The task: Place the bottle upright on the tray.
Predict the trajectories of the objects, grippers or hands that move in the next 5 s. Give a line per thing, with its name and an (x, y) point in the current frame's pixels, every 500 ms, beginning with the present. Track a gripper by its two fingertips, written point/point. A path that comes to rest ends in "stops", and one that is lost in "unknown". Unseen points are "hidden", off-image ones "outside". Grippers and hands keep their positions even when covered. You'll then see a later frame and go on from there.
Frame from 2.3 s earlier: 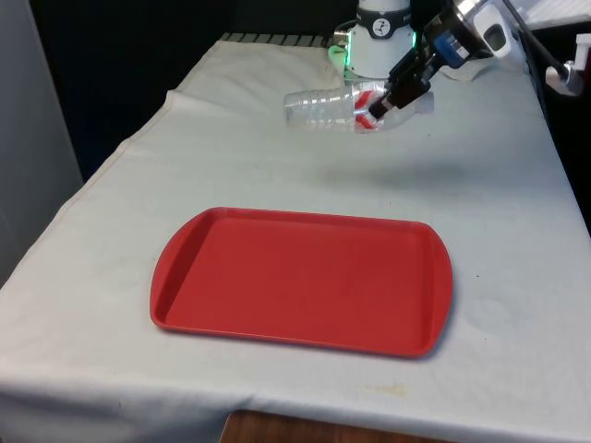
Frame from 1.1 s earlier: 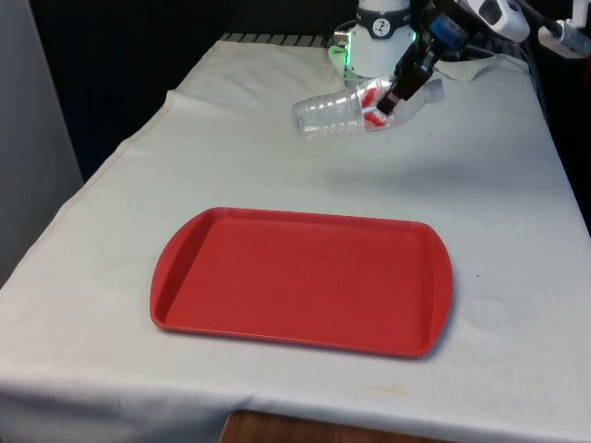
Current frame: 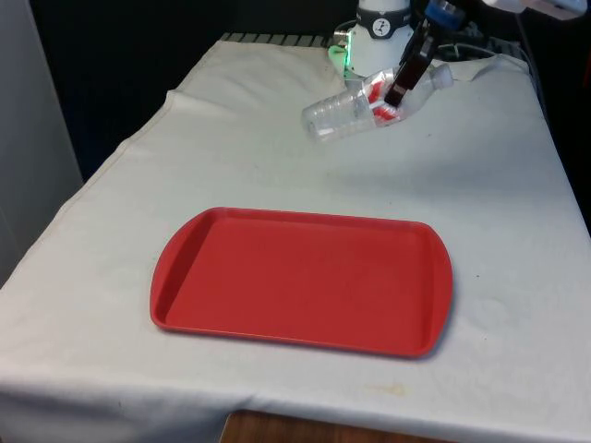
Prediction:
clear plastic bottle: (374, 102) (379, 99) (383, 96) (388, 93) (395, 89) (401, 84) (406, 80) (409, 77) (411, 74) stops
black two-finger robot gripper: (391, 102)/(391, 90) (395, 98)/(394, 86) (399, 94)/(398, 83) (403, 90)/(402, 79) (408, 84)/(407, 74) (414, 79)/(412, 69) (418, 75)/(415, 66) (419, 71)/(418, 62) (420, 69)/(419, 60) stops

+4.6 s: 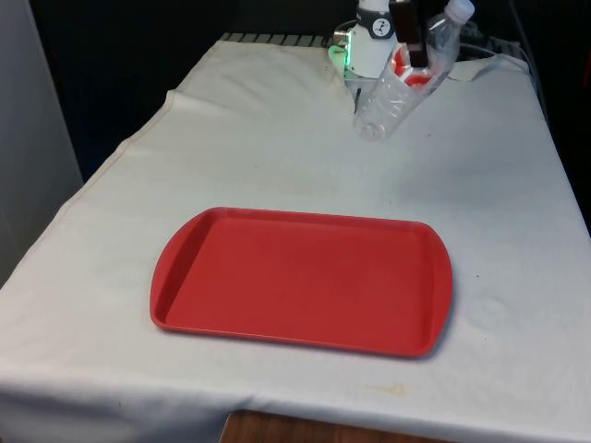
clear plastic bottle: (412, 72) (413, 70) (413, 69) (413, 67) (414, 66) (418, 67) (421, 69) (420, 71) (419, 77) (415, 82) (412, 88)
black two-finger robot gripper: (420, 66)/(420, 57) (419, 64)/(421, 56) (418, 62)/(421, 54) (418, 60)/(422, 52) (418, 58)/(423, 51) (420, 58)/(427, 50) (422, 58)/(429, 51) (421, 60)/(429, 53) (418, 66)/(429, 58) (414, 70)/(427, 63) (410, 75)/(424, 67)

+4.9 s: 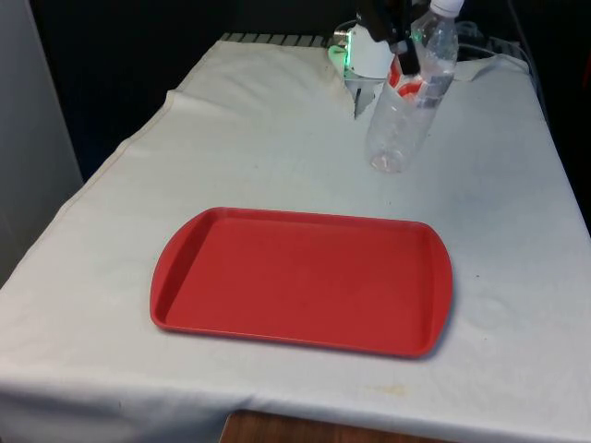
clear plastic bottle: (413, 87) (408, 93) (399, 102) (385, 114) (370, 128) (352, 141) (336, 156) (326, 168) (318, 179) (310, 190) (307, 197)
black two-finger robot gripper: (411, 74)/(425, 66) (404, 78)/(420, 71) (393, 90)/(410, 82) (379, 103)/(396, 96) (361, 118)/(380, 111) (342, 131)/(361, 124) (325, 146)/(345, 138) (314, 158)/(335, 149) (304, 170)/(326, 161) (295, 181)/(318, 172) (291, 189)/(314, 179)

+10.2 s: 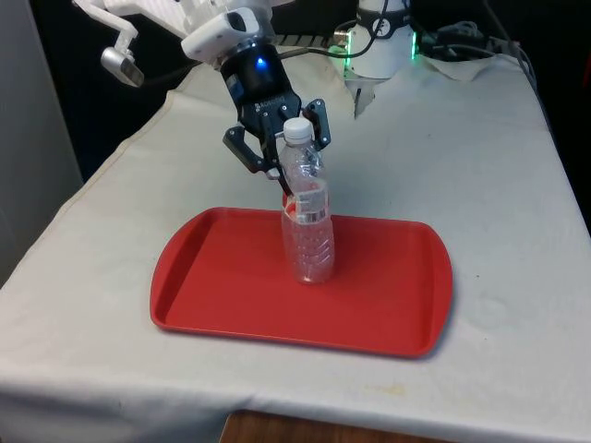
black two-finger robot gripper: (290, 196)/(313, 186) (291, 196)/(314, 186) (291, 196)/(314, 186) (290, 195)/(316, 184) (280, 192)/(320, 175) (270, 190)/(324, 167) (261, 185)/(327, 158) (258, 175)/(324, 148) (254, 165)/(320, 138) (252, 151)/(317, 125) (249, 139)/(313, 118)

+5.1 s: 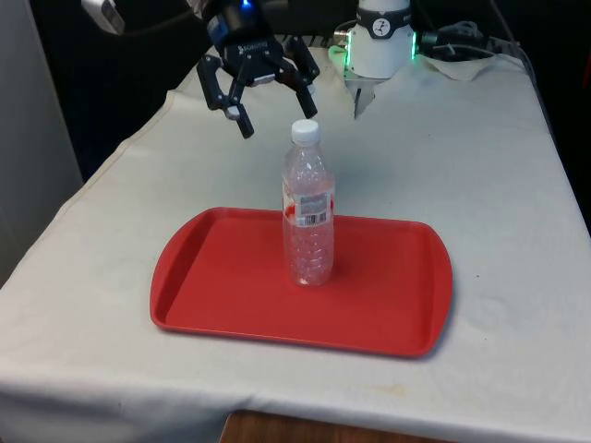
black two-finger robot gripper: (248, 137)/(312, 116) (247, 126)/(309, 108) (248, 117)/(308, 101) (249, 107)/(307, 93) (252, 97)/(307, 85) (256, 82)/(309, 73) (259, 69)/(307, 63) (259, 59)/(304, 55) (259, 48)/(300, 47) (259, 25)/(295, 28) outside

